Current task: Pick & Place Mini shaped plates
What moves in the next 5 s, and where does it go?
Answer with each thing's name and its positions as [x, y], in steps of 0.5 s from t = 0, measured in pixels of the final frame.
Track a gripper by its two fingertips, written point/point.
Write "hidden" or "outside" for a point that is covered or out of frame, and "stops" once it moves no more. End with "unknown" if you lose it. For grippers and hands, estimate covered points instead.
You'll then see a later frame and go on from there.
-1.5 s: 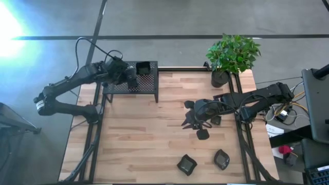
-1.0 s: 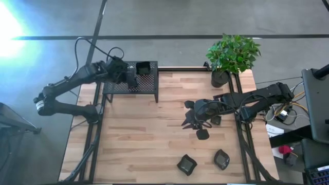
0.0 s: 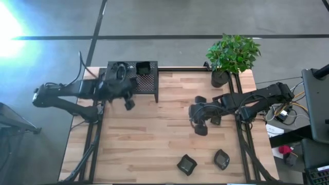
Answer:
black wavy square bowl: [187, 165] [187, 165] [187, 165] [187, 165] [187, 165] [187, 165] [187, 165] [187, 165] [187, 165] [187, 164] [184, 158]
robot's left gripper: [138, 87]/[139, 90] [141, 105]/[142, 107] [144, 114]/[144, 116] [144, 120]/[144, 122] [147, 122]/[147, 124] stops
robot's right gripper: [190, 120]/[190, 118] [196, 126]/[197, 124] [193, 146]/[193, 143] [192, 155]/[191, 152] [186, 165]/[186, 162] [188, 158]/[189, 154] [188, 158]/[190, 154] [189, 157]/[191, 154] [190, 160]/[192, 157] [189, 161]/[190, 158] [187, 152]/[187, 152]

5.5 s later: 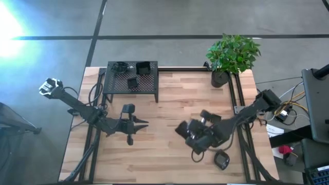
black wavy square bowl: [184, 130] [178, 117] [171, 103] [171, 103] [170, 103] [170, 102] [170, 101] [168, 100] [161, 88] [146, 71] [139, 65]
robot's left gripper: [149, 123]/[149, 125] [150, 114]/[150, 118] [157, 107]/[159, 111] [164, 100]/[166, 104] [167, 94]/[169, 98] [167, 95]/[168, 97] [168, 95]/[168, 95] [168, 95]/[168, 95] [159, 82]/[159, 82] [142, 64]/[142, 64] [139, 61]/[139, 61]
robot's right gripper: [189, 125]/[189, 125] [187, 102]/[187, 102] [176, 97]/[176, 97] [175, 97]/[175, 97] [175, 97]/[175, 97] [174, 97]/[174, 97] [174, 97]/[174, 97] [173, 99]/[175, 96] [174, 100]/[177, 95] [176, 102]/[178, 97] [176, 102]/[178, 98]

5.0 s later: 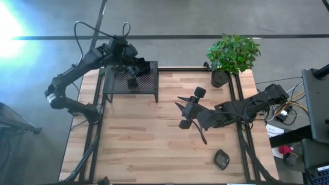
robot's left gripper: [139, 61]/[139, 61] [142, 64]/[142, 64] [141, 63]/[141, 63] [140, 55]/[140, 55] [142, 57]/[142, 57] [142, 60]/[142, 60] [140, 56]/[140, 57] [138, 53]/[139, 55] [139, 55]/[140, 57] [136, 52]/[137, 54] [139, 82]/[139, 84]
robot's right gripper: [176, 102]/[178, 98] [176, 102]/[178, 98] [176, 102]/[178, 98] [176, 102]/[178, 98] [176, 102]/[178, 98] [176, 101]/[177, 98] [176, 101]/[177, 98] [176, 101]/[177, 98] [176, 101]/[177, 98] [177, 101]/[178, 98] [189, 100]/[190, 98]

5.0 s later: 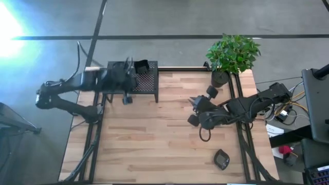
robot's left gripper: [139, 82]/[139, 84] [140, 110]/[140, 112] [139, 125]/[139, 127] [139, 129]/[139, 131] [139, 128]/[139, 130] stops
robot's right gripper: [189, 100]/[190, 98] [191, 107]/[191, 105] [192, 112]/[193, 111] [198, 115]/[200, 113] [208, 121]/[212, 120] [210, 119]/[213, 119] [208, 119]/[211, 119] [209, 120]/[212, 120] [210, 120]/[212, 120] [210, 120]/[210, 120] [199, 118]/[199, 118]

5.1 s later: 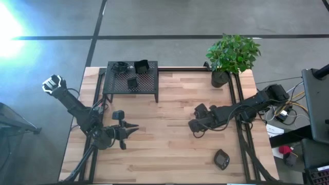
small black square dish: [200, 114] [184, 120] [176, 122] [174, 124] [174, 126] [175, 129] stops
robot's right gripper: [197, 117]/[197, 117] [183, 120]/[183, 120] [177, 122]/[177, 122] [174, 126]/[174, 126] [175, 131]/[175, 131] [177, 133]/[177, 133] [177, 134]/[177, 134] stops

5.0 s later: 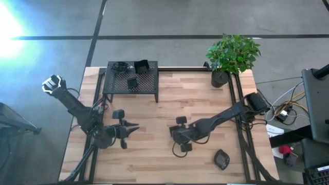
robot's left gripper: [139, 125]/[139, 127] [149, 122]/[149, 125] [163, 126]/[163, 128] [171, 124]/[172, 126] [173, 124]/[173, 126] [173, 125]/[174, 127] [173, 127]/[174, 129] [174, 129]/[174, 131] stops
robot's right gripper: [176, 136]/[176, 134] [179, 132]/[179, 130] [183, 133]/[182, 131] stops

